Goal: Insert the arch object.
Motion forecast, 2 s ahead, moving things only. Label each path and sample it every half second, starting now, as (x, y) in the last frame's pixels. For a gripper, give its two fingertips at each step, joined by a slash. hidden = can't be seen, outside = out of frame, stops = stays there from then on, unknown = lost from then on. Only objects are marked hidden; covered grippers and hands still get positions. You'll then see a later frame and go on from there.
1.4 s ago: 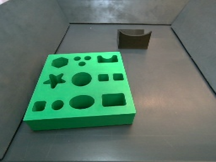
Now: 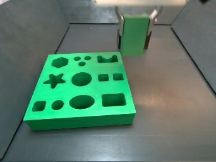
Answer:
green arch block: (134, 35) (117, 41) (111, 42) (110, 45) (110, 47)
robot gripper: (121, 36)/(148, 35) (104, 42)/(130, 42) (99, 44)/(124, 43) (99, 46)/(123, 46) (99, 49)/(122, 48)

